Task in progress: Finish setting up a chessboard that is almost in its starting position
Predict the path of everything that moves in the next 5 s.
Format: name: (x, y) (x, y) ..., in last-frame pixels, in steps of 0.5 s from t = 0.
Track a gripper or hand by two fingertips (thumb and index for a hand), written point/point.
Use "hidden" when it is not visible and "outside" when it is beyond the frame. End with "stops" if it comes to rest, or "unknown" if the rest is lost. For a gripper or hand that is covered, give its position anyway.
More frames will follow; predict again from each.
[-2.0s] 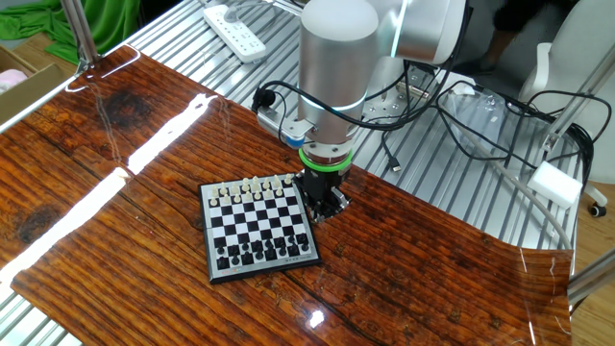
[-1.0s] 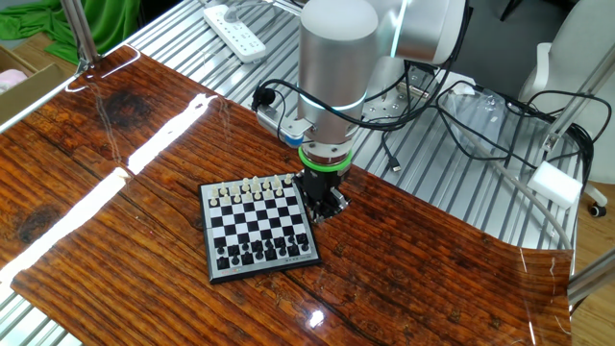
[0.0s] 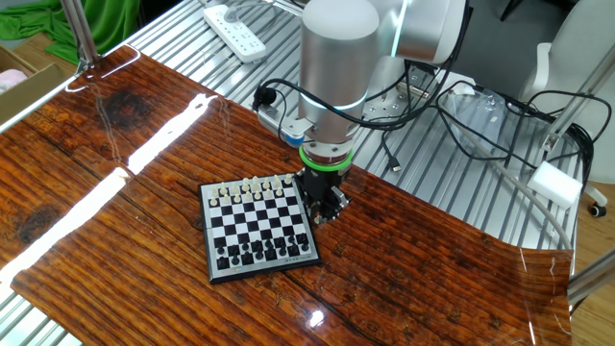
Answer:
white chess pawn: (317, 218) (317, 218) (317, 218) (317, 218) (317, 218) (317, 218) (318, 217) (318, 213) (318, 209) (315, 204) (313, 200)
gripper: (326, 220)/(319, 215) (327, 220)/(320, 215) (327, 220)/(319, 214) (327, 219)/(320, 214) (327, 219)/(320, 214) (324, 217)/(322, 215) (324, 216)/(322, 215) (324, 212)/(322, 211) (325, 207)/(323, 205) (324, 201)/(322, 200) (321, 197)/(319, 196)

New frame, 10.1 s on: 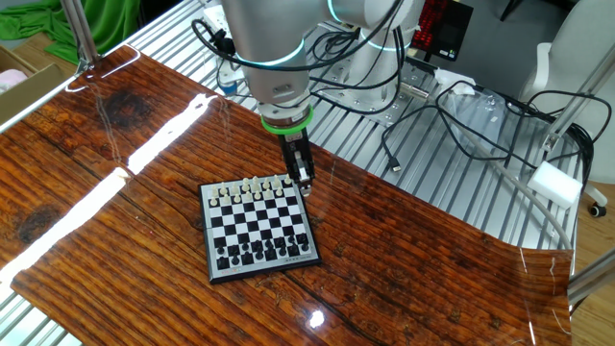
white chess pawn: (306, 192) (305, 193) (305, 194) (304, 193) (304, 193) (303, 193) (302, 193) (301, 190) (300, 187) (298, 184) (295, 182)
gripper: (309, 191)/(309, 189) (309, 190)/(309, 188) (309, 191)/(309, 189) (309, 191)/(309, 189) (308, 190)/(308, 188) (308, 192)/(308, 189) (305, 190)/(305, 188) (305, 187)/(305, 185) (304, 184)/(304, 182) (301, 183)/(301, 181) (297, 181)/(298, 179)

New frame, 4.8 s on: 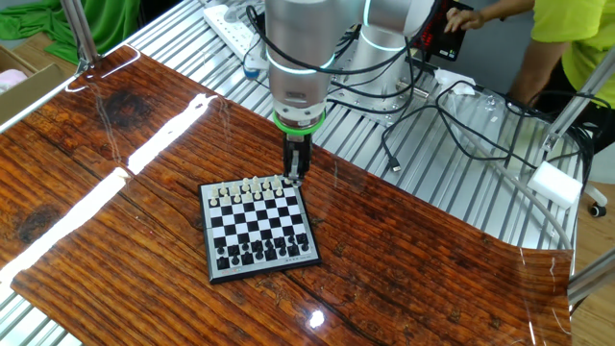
human hand on the left: (461, 28)/(446, 31) (459, 27)/(444, 30) (457, 26)/(443, 29) (459, 26)/(444, 29) (460, 27)/(444, 30) (461, 27)/(445, 30) (462, 27)/(447, 30) (462, 27)/(448, 30) (464, 27)/(451, 29) (467, 27)/(455, 29) (473, 28)/(461, 28)

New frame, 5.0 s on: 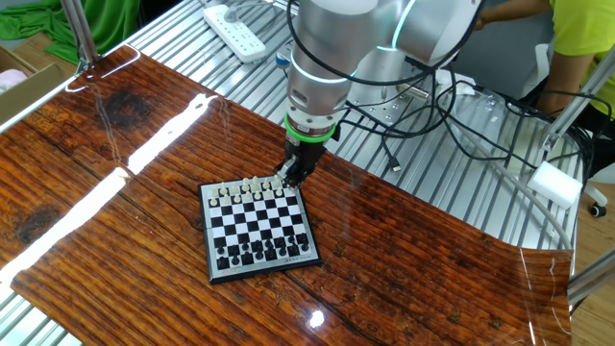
human hand on the left: (473, 28)/(461, 28) outside outside outside outside outside outside (469, 28)/(456, 28) (467, 28)/(454, 28) (464, 29)/(449, 29) (462, 29)/(446, 30)
gripper: (295, 187)/(297, 185) (294, 186)/(296, 185) (294, 188)/(296, 186) (294, 187)/(295, 186) (293, 188)/(295, 187) (293, 188)/(295, 186) (292, 187)/(294, 186) (292, 188)/(295, 184) (288, 192)/(298, 180) (289, 189)/(298, 177) (294, 181)/(303, 168)

